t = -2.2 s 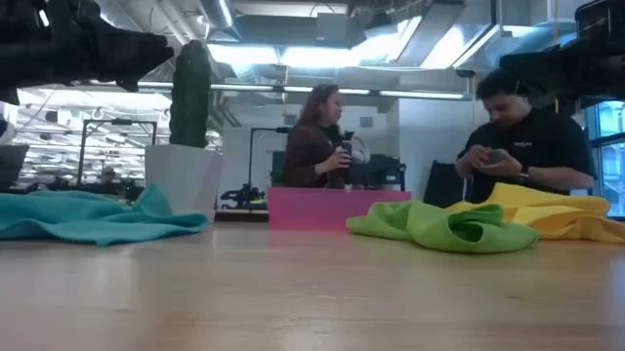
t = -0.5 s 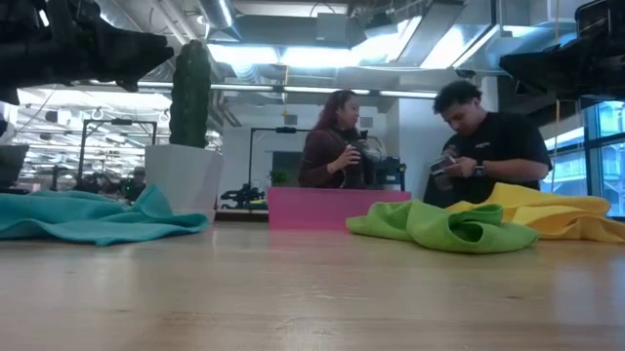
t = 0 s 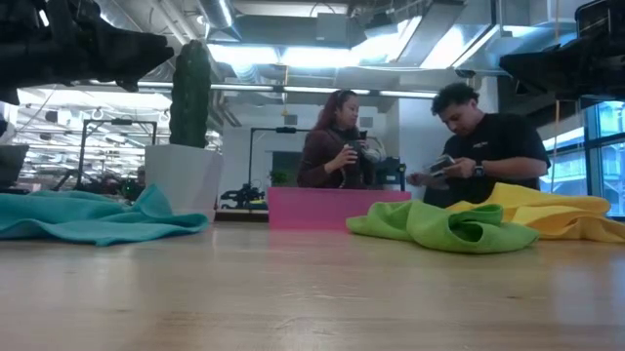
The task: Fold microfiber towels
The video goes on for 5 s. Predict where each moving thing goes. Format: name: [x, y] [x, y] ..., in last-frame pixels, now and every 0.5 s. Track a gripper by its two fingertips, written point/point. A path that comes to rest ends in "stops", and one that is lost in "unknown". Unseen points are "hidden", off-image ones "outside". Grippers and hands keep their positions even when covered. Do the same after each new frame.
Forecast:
robot's right gripper: [502, 61]/[500, 62] [502, 61]/[500, 62] [502, 61]/[500, 62] [502, 62]/[500, 62] [502, 61]/[500, 62] [502, 62]/[500, 62] [502, 60]/[500, 61] [526, 18]/[522, 19] outside outside [461, 13]/[459, 16]

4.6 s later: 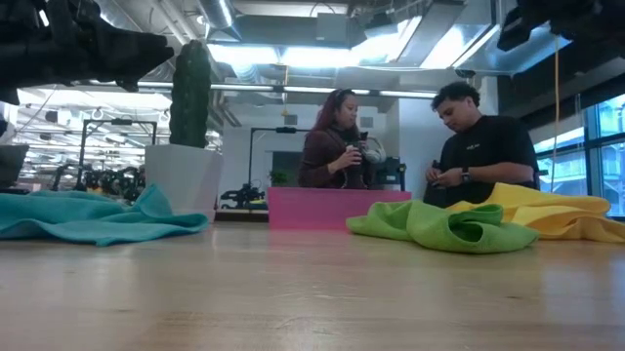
robot's right gripper: outside [460, 22]/[458, 25] [453, 77]/[449, 89] [462, 89]/[463, 102] [460, 161]/[465, 170] [471, 207]/[477, 210] [467, 204]/[468, 205] [463, 193]/[464, 193] [456, 203]/[463, 200] [484, 230]/[489, 227] [456, 205]/[456, 205]

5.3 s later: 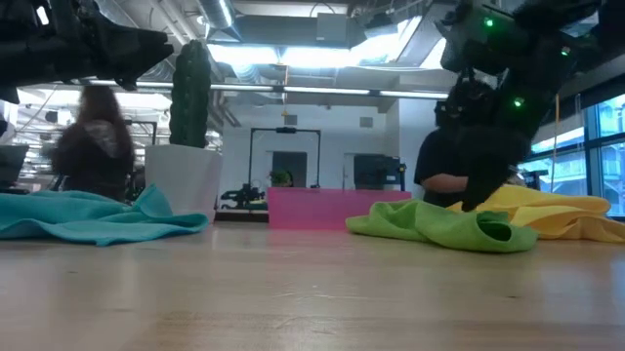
green microfiber towel: [443, 227] [443, 227] [443, 225] [424, 194] [405, 169] [388, 157] [364, 148] [359, 145] [356, 145] [353, 145] [351, 144]
robot's left gripper: [172, 49]/[167, 40] [172, 49]/[167, 40] [172, 49]/[167, 40] [172, 51]/[166, 38] [172, 54]/[162, 39] [166, 13]/outside [205, 15]/outside [292, 38]/[286, 23] [345, 44]/[344, 36] [349, 60]/[350, 55] [350, 46]/[347, 43]
robot's right gripper: [465, 212]/[467, 210] [480, 230]/[484, 224] [478, 223]/[478, 223] [434, 165]/[434, 164] [403, 102]/[403, 102] [395, 98]/[395, 98] [376, 77]/[376, 77] [375, 77]/[375, 76] [373, 76]/[373, 75] [367, 65]/[367, 65] [369, 63]/[369, 63]

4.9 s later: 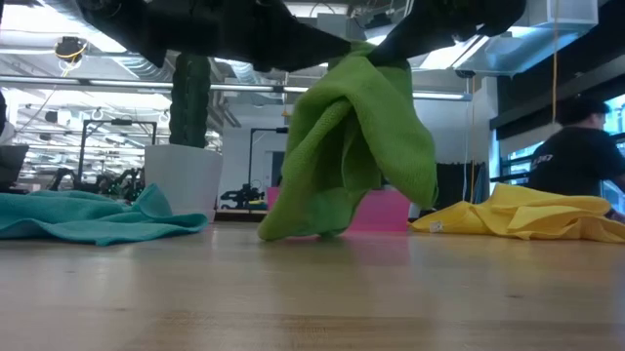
green microfiber towel: [351, 144] [351, 144] [349, 165] [327, 168] [306, 154] [258, 155] [242, 159] stops
robot's left gripper: [350, 51]/[348, 48] [347, 41]/[347, 42] [319, 22]/[319, 22] [280, 15]/[280, 15] [256, 13]/[256, 13] outside outside outside stops
robot's right gripper: [369, 63]/[369, 63] [369, 64]/[369, 64] [374, 71]/[374, 72] [420, 133]/[411, 134] [426, 162]/[411, 169] [410, 143]/[400, 149] [348, 120]/[344, 119] [306, 186]/[305, 176] [280, 197]/[280, 185] stops

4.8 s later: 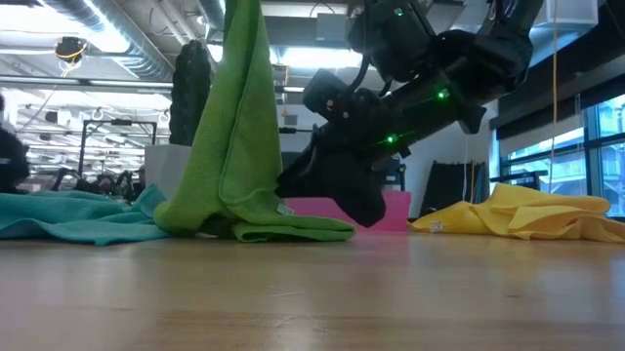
green microfiber towel: [238, 161] [241, 162] [243, 162] [246, 163] [296, 119] [340, 97] [347, 154] [343, 183] [380, 194] [372, 215] [368, 229]
robot's left gripper: outside outside outside outside outside outside [260, 16]/[260, 16] [164, 70]/[164, 70] [124, 42]/[124, 42] [196, 159]/[196, 159] [217, 171]/[217, 171]
robot's right gripper: [278, 192]/[279, 182] [277, 195]/[279, 185] [278, 196]/[279, 190] [317, 151]/[317, 151] outside outside [455, 33]/[455, 33] [604, 86]/[604, 86] outside outside [553, 214]/[553, 214]

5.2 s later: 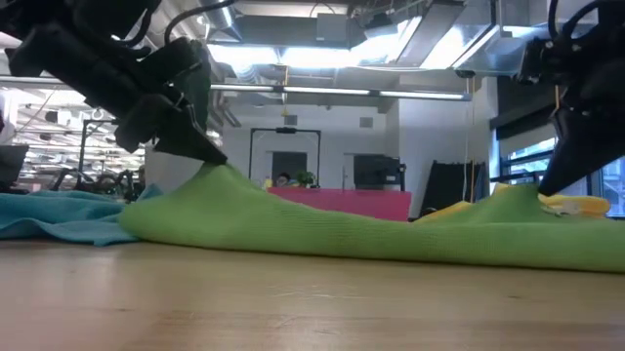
green microfiber towel: [369, 227] [372, 231] [376, 236] [379, 240] [380, 240] [382, 241] [391, 241] [407, 243] [414, 244] stops
robot's left gripper: [225, 160]/[225, 160] [226, 165]/[226, 165] [227, 175]/[227, 176] [251, 114]/[251, 113] [220, 179]/[213, 180] [221, 218]/[218, 222] [230, 235]/[230, 235] [264, 209]/[264, 210] [318, 135]/[311, 138] [439, 142]/[434, 167] [513, 211]/[517, 244]
robot's right gripper: [545, 193]/[545, 193] [546, 196]/[546, 196] [543, 222]/[543, 221] [527, 187]/[526, 184] [513, 196]/[512, 195] [503, 202]/[502, 202] [534, 237]/[534, 237] [586, 251]/[585, 251] [594, 233]/[593, 234] [556, 231]/[555, 231] [550, 230]/[550, 230]

